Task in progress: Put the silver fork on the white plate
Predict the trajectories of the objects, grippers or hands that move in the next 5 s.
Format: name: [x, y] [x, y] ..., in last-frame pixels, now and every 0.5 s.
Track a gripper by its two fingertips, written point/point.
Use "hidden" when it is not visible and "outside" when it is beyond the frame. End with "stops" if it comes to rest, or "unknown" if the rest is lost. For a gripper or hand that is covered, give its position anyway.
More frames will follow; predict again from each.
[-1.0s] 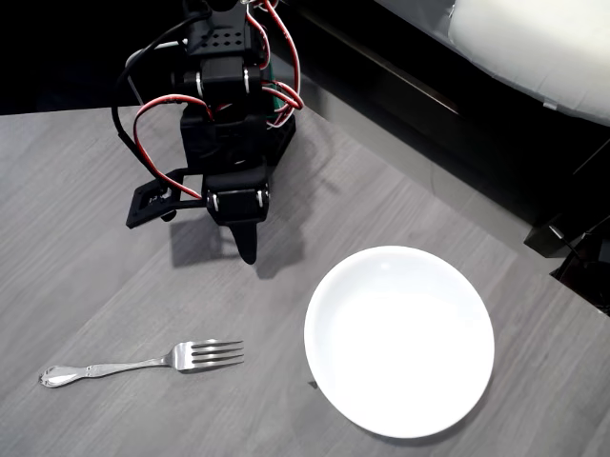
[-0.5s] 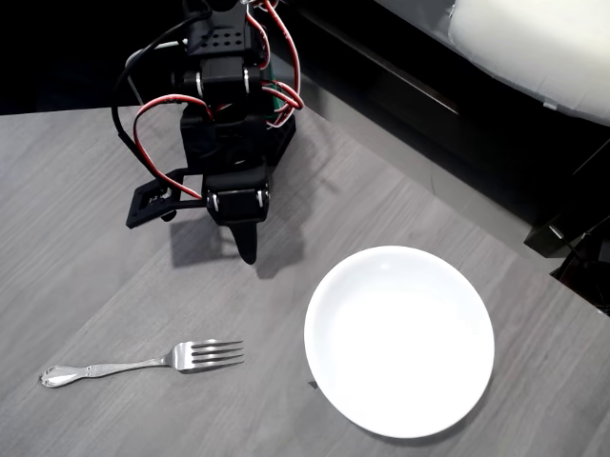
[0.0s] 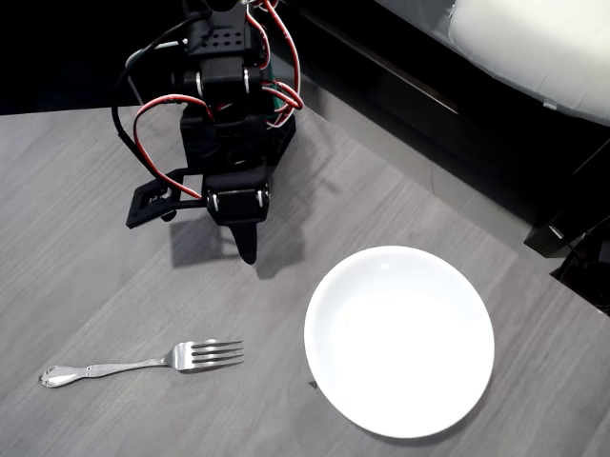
gripper: [249, 258]/[249, 259] [249, 258]/[249, 259] [249, 258]/[249, 259] [249, 258]/[249, 259] [243, 265]/[243, 266] [182, 322]/[182, 322] [179, 334]/[178, 364] [182, 334]/[182, 372] [187, 341]/[188, 374] [189, 347]/[190, 374] [189, 348]/[189, 368]

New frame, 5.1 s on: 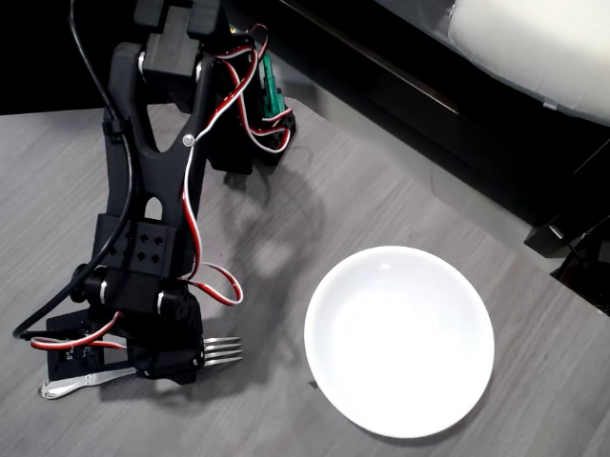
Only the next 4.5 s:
silver fork: [141, 368] [191, 316] [255, 283] [287, 287] [293, 309] [291, 319] [279, 313] [241, 324] [197, 340] [154, 356]
gripper: [189, 348]/[189, 368] [208, 334]/[211, 354] [293, 300]/[301, 317] [336, 315]/[337, 315] [345, 326]/[355, 341] [335, 345]/[335, 345] [355, 359]/[355, 360] [321, 340]/[321, 340] [255, 285]/[255, 285] [221, 270]/[221, 270]

